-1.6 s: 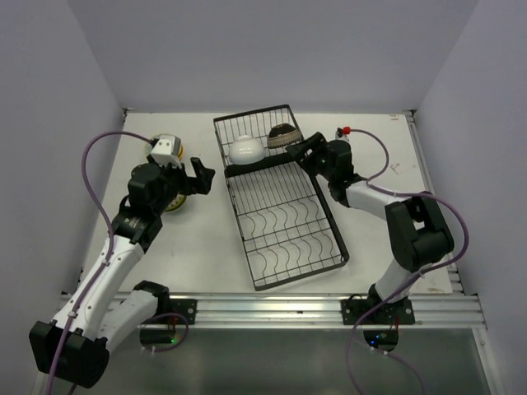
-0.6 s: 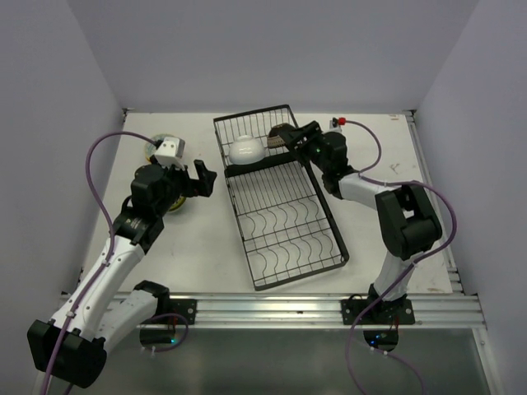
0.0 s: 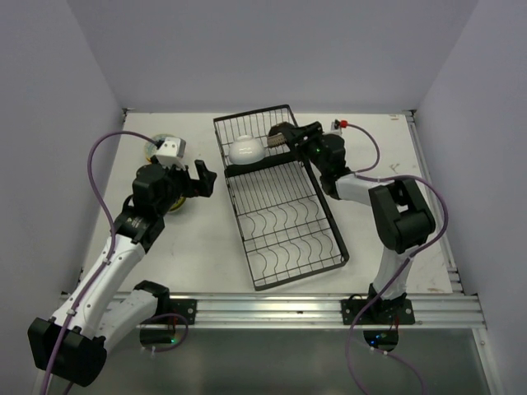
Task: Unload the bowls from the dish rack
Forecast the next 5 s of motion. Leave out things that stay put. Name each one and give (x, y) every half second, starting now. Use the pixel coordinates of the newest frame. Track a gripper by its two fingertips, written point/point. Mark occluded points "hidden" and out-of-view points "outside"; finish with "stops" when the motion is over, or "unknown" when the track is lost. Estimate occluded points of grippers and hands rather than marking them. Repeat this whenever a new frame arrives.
brown patterned bowl: (282, 134) (281, 133) (279, 131) (277, 126) (273, 123) (271, 119) (268, 107) (249, 117) (237, 134) (238, 141) (239, 147)
robot's left gripper: (187, 170)/(215, 174) (188, 170)/(216, 174) (190, 170)/(218, 175) (192, 171)/(219, 176) (191, 171)/(219, 176) (191, 170)/(219, 176) (189, 170)/(218, 175) (188, 165)/(219, 175) (191, 157)/(223, 168) (206, 154)/(238, 166) (210, 153)/(235, 160)
robot's right gripper: (282, 130)/(286, 140) (282, 132)/(283, 136) (277, 123)/(278, 124) (273, 115)/(273, 117) (270, 112)/(271, 114) (268, 110)/(268, 111) (265, 98)/(266, 99) (241, 109)/(242, 110) (239, 118)/(239, 119) (232, 130)/(232, 131) (238, 140)/(238, 141)

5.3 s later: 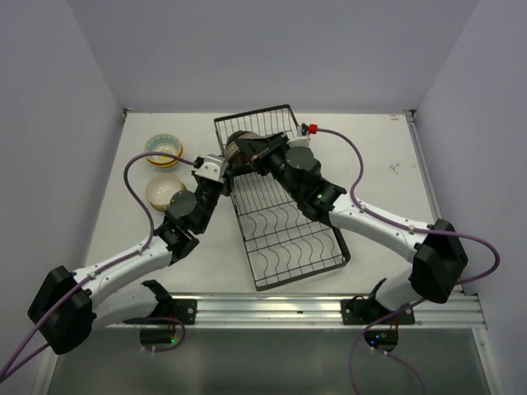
brown patterned bowl: (240, 149) (238, 154) (235, 155) (231, 155) (211, 132) (169, 121) (164, 128) (159, 135) (156, 133) (158, 135) (159, 138)
robot's left gripper: (220, 155)/(233, 158) (215, 150)/(229, 154) (216, 150)/(220, 151) (212, 151)/(215, 151) (190, 129)/(193, 129) (154, 141)/(157, 140) (145, 144)/(147, 142) (150, 152)/(152, 150) (150, 146)/(151, 145) (152, 148)/(154, 146) (151, 151)/(155, 148)
robot's right gripper: (237, 141)/(237, 142) (233, 145)/(233, 147) (230, 146)/(232, 151) (238, 148)/(241, 159) (270, 155)/(273, 168) (302, 168)/(315, 178) (307, 191)/(326, 198) (311, 197)/(332, 204) (315, 201)/(335, 208) (315, 204)/(336, 212) (315, 207)/(335, 214)

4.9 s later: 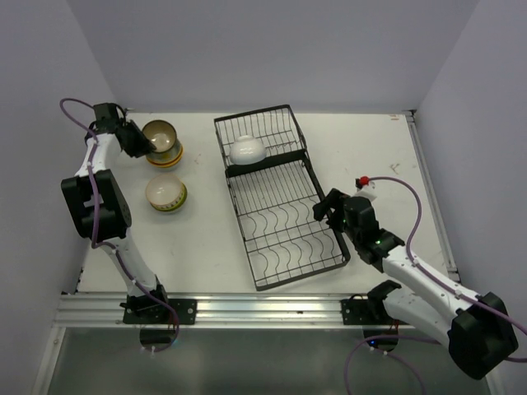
robot's left gripper: (152, 150)/(155, 147) (151, 152)/(155, 148) (149, 153)/(156, 147) (146, 148)/(152, 143) (145, 143)/(146, 143) (150, 152)/(150, 152) (146, 132)/(150, 129) (165, 141)/(186, 139) (162, 166)/(189, 165) (157, 170)/(187, 167) (160, 170)/(189, 168)
robot's right gripper: (315, 206)/(335, 214) (315, 206)/(335, 214) (315, 209)/(335, 217) (314, 209)/(334, 217) (314, 209)/(334, 218) (315, 210)/(334, 218) (314, 210)/(334, 218) (307, 179)/(326, 185) (274, 170)/(289, 177) (248, 154)/(262, 164) (241, 153)/(254, 164)

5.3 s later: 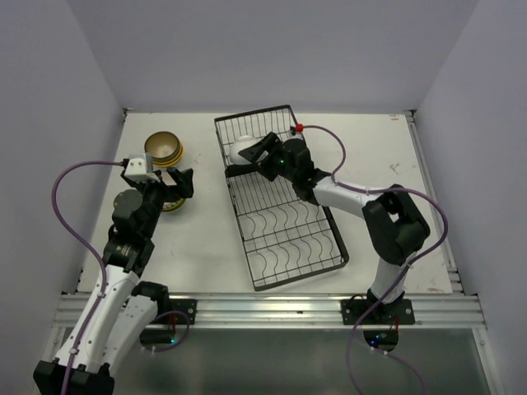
white bowl: (246, 151) (245, 147) (244, 144) (243, 142) (242, 137) (239, 132) (236, 124) (235, 137) (240, 147) (245, 153) (247, 163)
robot's left gripper: (161, 170)/(190, 169) (162, 171)/(192, 169) (164, 171)/(193, 170) (165, 172)/(195, 171) (167, 172)/(196, 172) (168, 172)/(198, 173) (183, 166)/(212, 171) (200, 154)/(229, 164) (219, 160)/(244, 170) (221, 158)/(240, 163) (233, 157)/(238, 159)
robot's right gripper: (241, 153)/(252, 165) (241, 147)/(249, 157) (240, 147)/(245, 154) (240, 141)/(242, 143) (239, 126)/(239, 127) (237, 125)/(237, 126) (229, 113)/(230, 114) (232, 129)/(232, 129) (239, 139)/(239, 139) (244, 146)/(244, 146) (245, 152)/(245, 152)

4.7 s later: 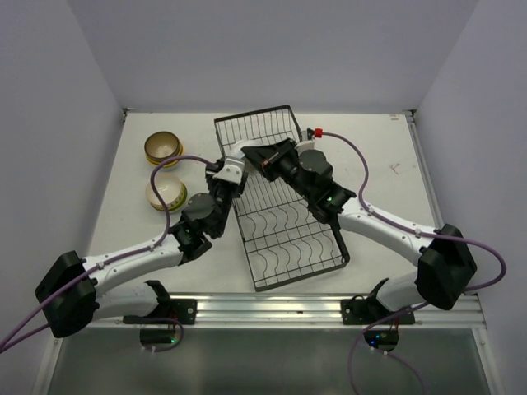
white bowl: (246, 158) (247, 167) (245, 164) (232, 141) (172, 129) (157, 132) (157, 133) (157, 133) (159, 140) stops
robot's left gripper: (225, 156)/(241, 161) (232, 157)/(233, 158) (230, 159)/(230, 159) (212, 142)/(213, 142) (146, 120)/(147, 119) (147, 149)/(147, 148) (148, 150)/(148, 150) (144, 143)/(145, 143) (143, 148)/(150, 144) (132, 139)/(143, 132) (119, 140)/(139, 128)
robot's right gripper: (244, 149)/(244, 149) (243, 153)/(244, 155) (247, 146)/(248, 158) (272, 148)/(272, 161) (293, 162)/(300, 175) (296, 184)/(309, 195) (299, 193)/(313, 204) (300, 197)/(314, 208) (301, 200)/(315, 212) (301, 202)/(314, 213) (304, 201)/(320, 212)

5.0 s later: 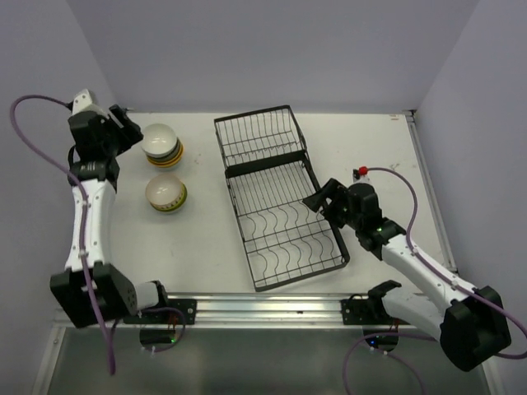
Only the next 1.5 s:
robot's left gripper: (117, 139)/(138, 127) (145, 179)/(174, 174) (152, 178)/(183, 176) (150, 179)/(180, 176)
robot's right gripper: (304, 200)/(321, 210) (317, 175)/(345, 176) (327, 184)/(356, 187) (325, 186)/(354, 188)

